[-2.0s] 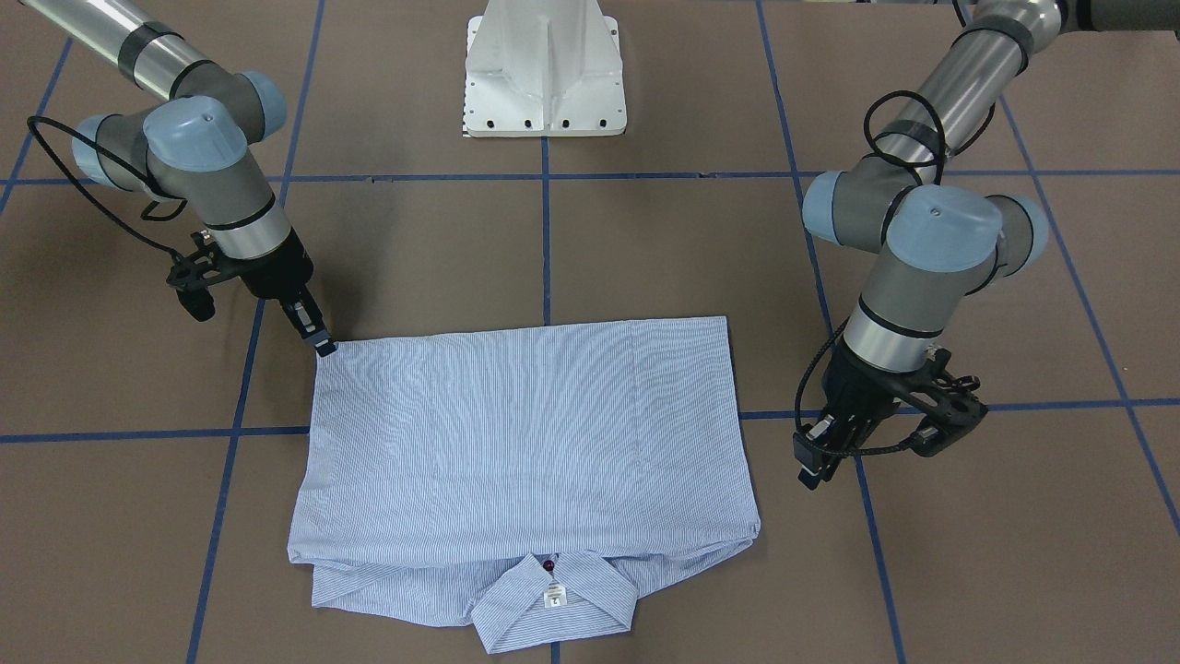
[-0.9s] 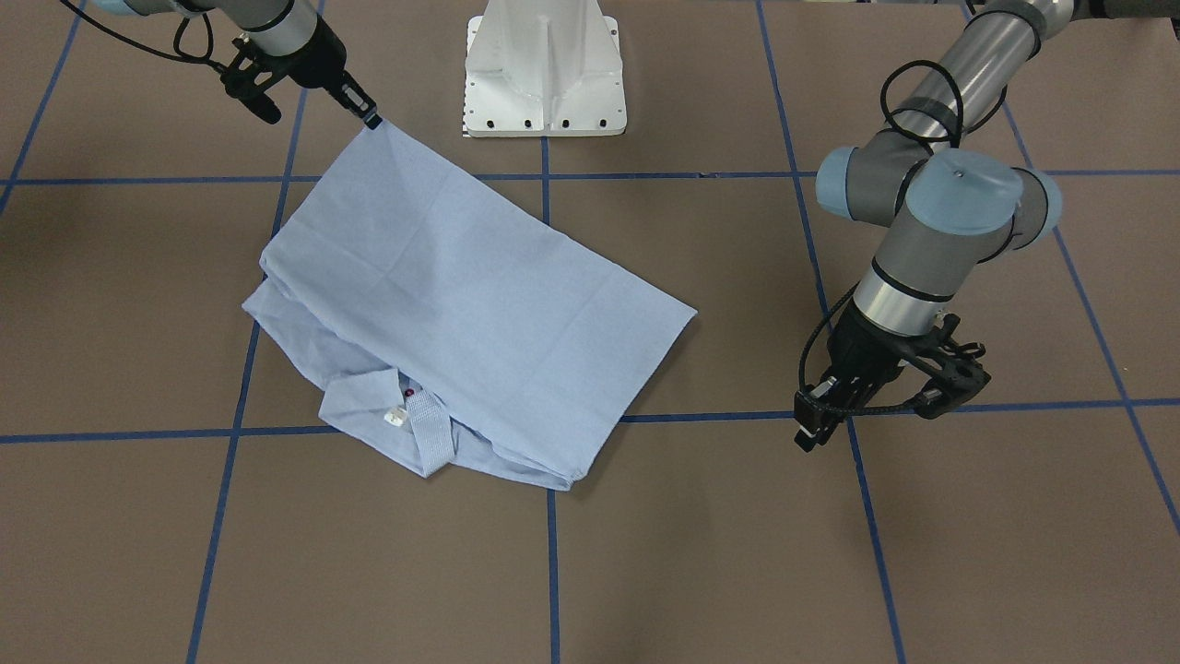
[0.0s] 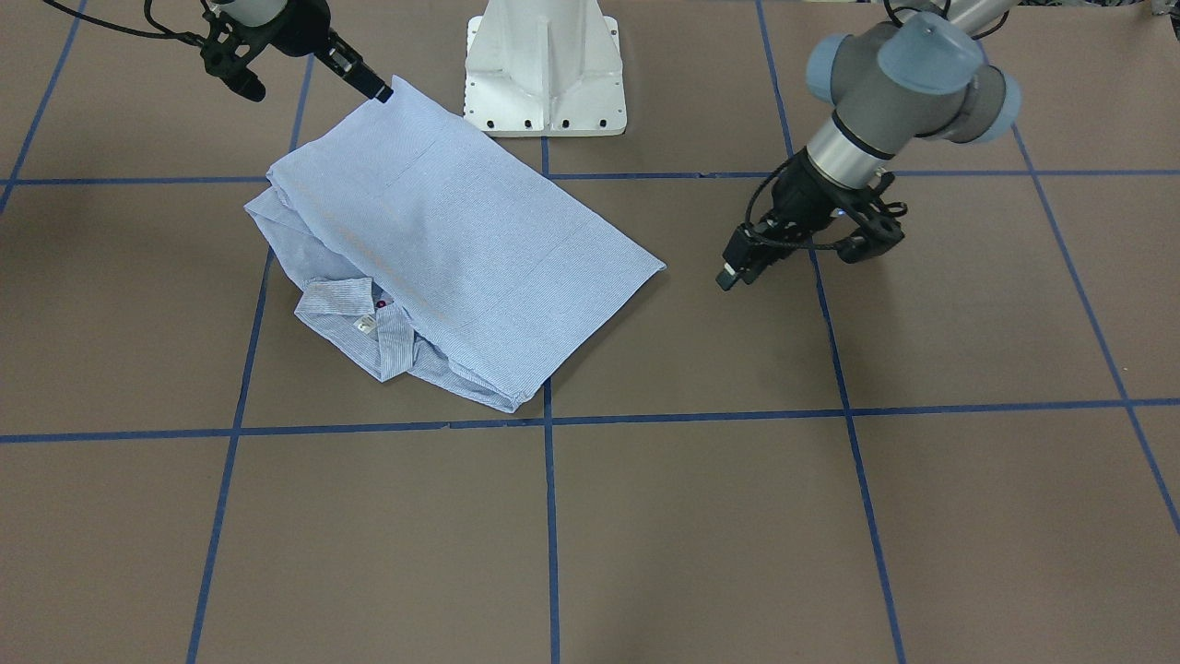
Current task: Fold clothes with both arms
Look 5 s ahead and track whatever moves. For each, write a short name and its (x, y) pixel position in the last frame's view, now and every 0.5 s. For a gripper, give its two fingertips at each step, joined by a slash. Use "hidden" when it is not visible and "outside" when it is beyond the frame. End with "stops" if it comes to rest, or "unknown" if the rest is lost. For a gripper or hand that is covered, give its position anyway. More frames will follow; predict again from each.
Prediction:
light blue striped shirt: (441, 251) (441, 251) (441, 251) (469, 269) (497, 287) (524, 308) (546, 350) (559, 376) stops
robot's left gripper: (742, 284)/(723, 289) (673, 244)/(652, 250) (653, 262)/(631, 270) (646, 276)/(632, 281) (660, 299)/(659, 299) (701, 396)/(700, 397) (710, 524)/(693, 531) (753, 464)/(722, 471) (778, 429)/(748, 435) stops
robot's right gripper: (389, 100)/(360, 73) (385, 180)/(354, 144) (382, 220)/(348, 187) (381, 228)/(347, 196) (385, 229)/(350, 196) (385, 235)/(351, 203) (403, 243)/(368, 213) (469, 232)/(428, 211) (498, 227)/(456, 210) (485, 235)/(464, 227) (452, 225)/(451, 225)

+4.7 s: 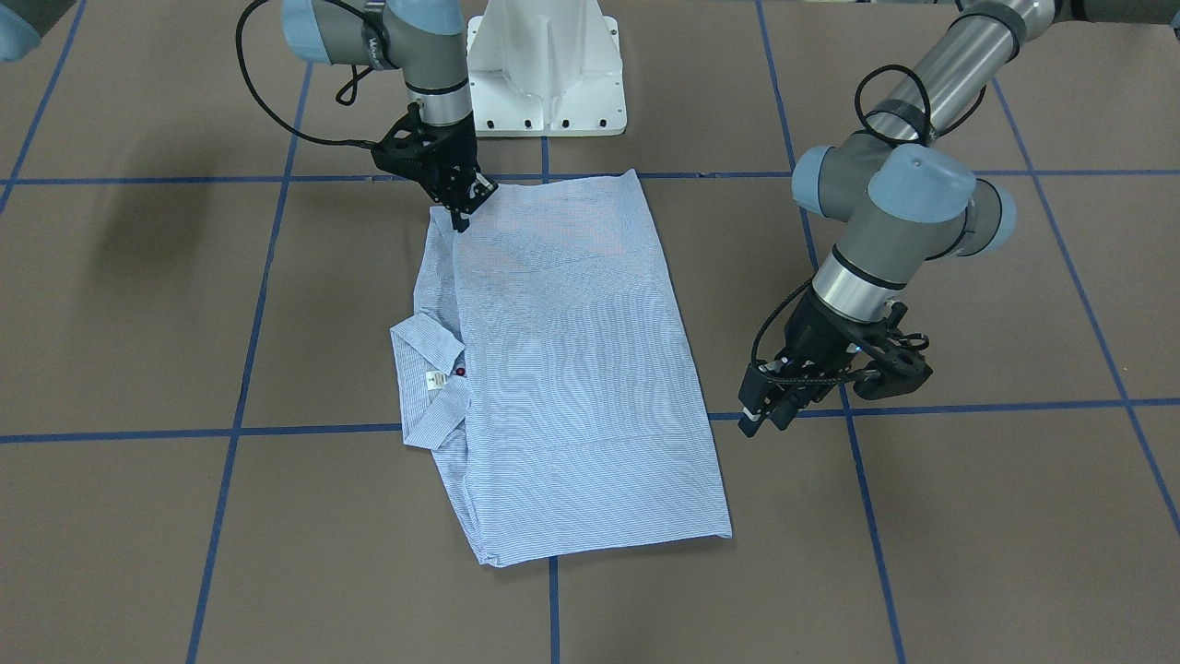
robot's left gripper: (776, 428)/(745, 434) (775, 428)/(745, 434) (776, 427)/(746, 434) (776, 427)/(746, 434) (776, 427)/(746, 434) (775, 427)/(746, 433) (776, 427)/(746, 434) (775, 426)/(746, 433) (773, 426)/(744, 433) (776, 408)/(747, 414) (736, 279)/(714, 283)
robot's right gripper: (465, 232)/(459, 230) (448, 226)/(447, 226) (444, 235)/(429, 231) (471, 219)/(421, 204) (477, 211)/(435, 190) (469, 221)/(431, 200) (465, 225)/(431, 206) (462, 225)/(433, 209) (452, 221)/(445, 217) (453, 213)/(451, 212) (457, 191)/(455, 190)

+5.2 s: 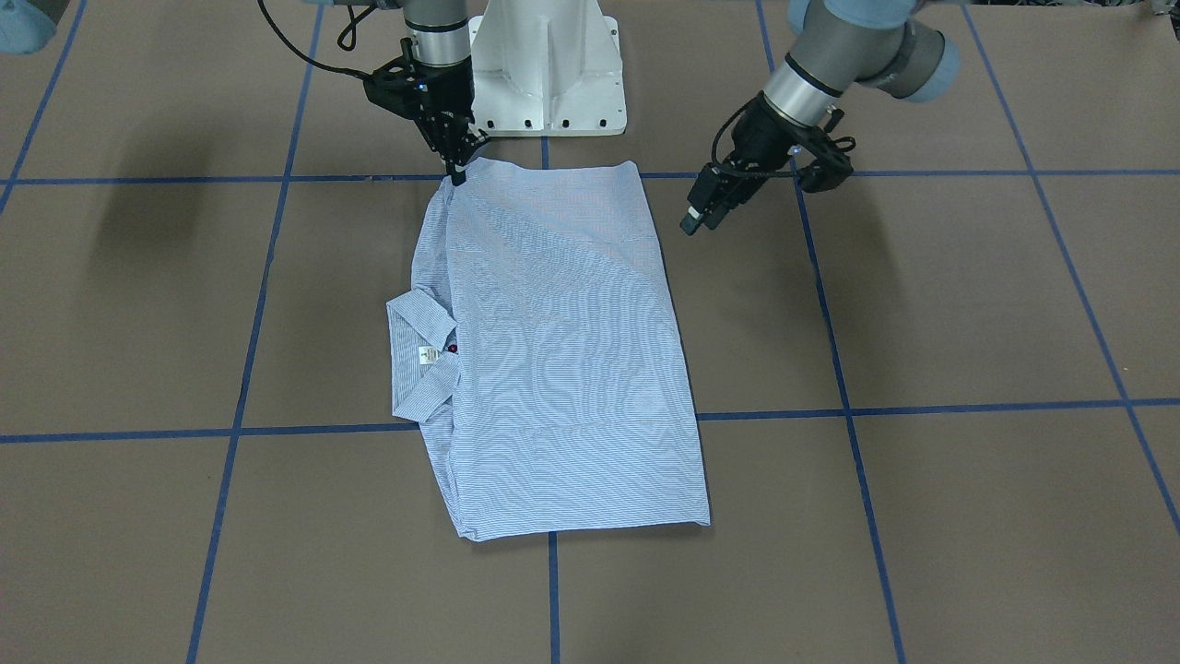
light blue striped shirt: (553, 356) (551, 352) (549, 350) (549, 350) (549, 350) (549, 350) (549, 350) (548, 345) (546, 330) (544, 320) (545, 348)
robot's left gripper: (708, 233)/(687, 238) (664, 180)/(645, 186) (644, 168)/(625, 174) (643, 171)/(626, 180) (644, 166)/(628, 177) (642, 162)/(627, 171) (635, 166)/(633, 167) (633, 163)/(633, 163) (629, 141)/(629, 141) (638, 139)/(638, 139) (668, 189)/(668, 189)
robot's right gripper: (458, 186)/(457, 185) (460, 181)/(459, 180) (461, 180)/(459, 179) (461, 180)/(460, 179) (461, 180)/(460, 179) (462, 180)/(460, 179) (461, 180)/(460, 179) (462, 179)/(460, 178) (464, 155)/(462, 155) (448, 144)/(446, 144) (428, 197)/(427, 196)

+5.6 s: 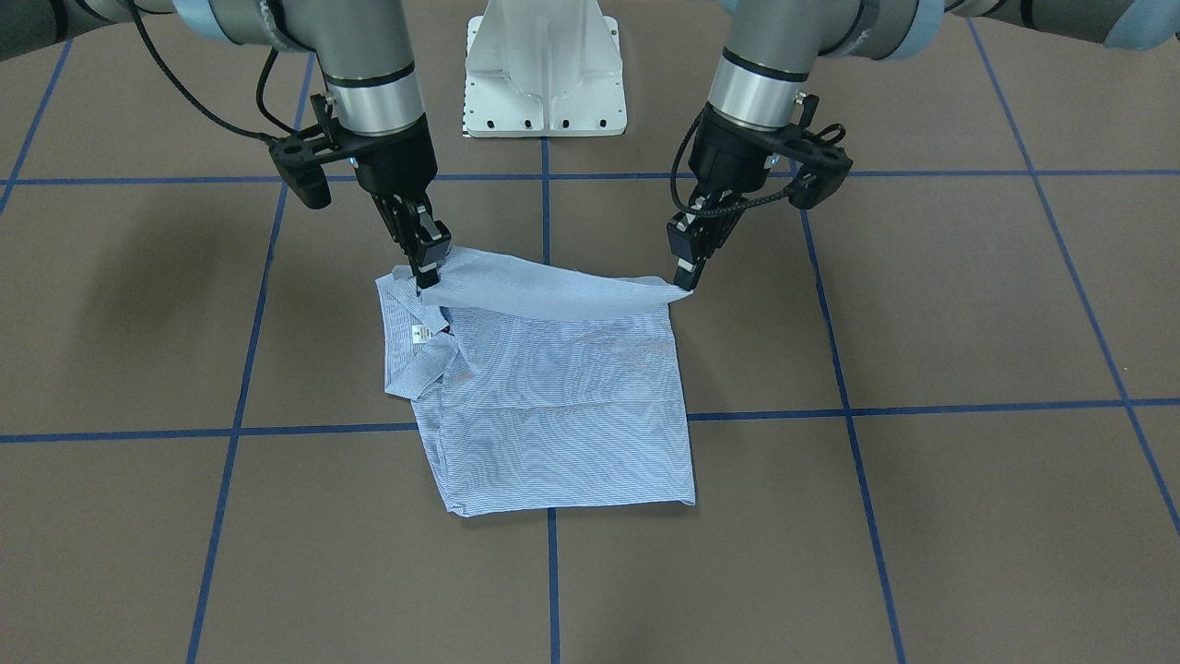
light blue striped shirt: (546, 382) (551, 395) (550, 400) (549, 405) stops
robot's left gripper: (684, 288)/(684, 288) (684, 372)/(684, 372) (716, 462)/(703, 473) (770, 485)/(731, 518) (832, 465)/(779, 481) (1027, 429)/(949, 417) outside/(1143, 345) outside outside stops
robot's right gripper: (429, 288)/(427, 286) (445, 378)/(444, 376) (451, 466)/(445, 460) (421, 548)/(370, 507) (300, 556)/(235, 521) (104, 534)/(26, 521) outside outside outside outside outside

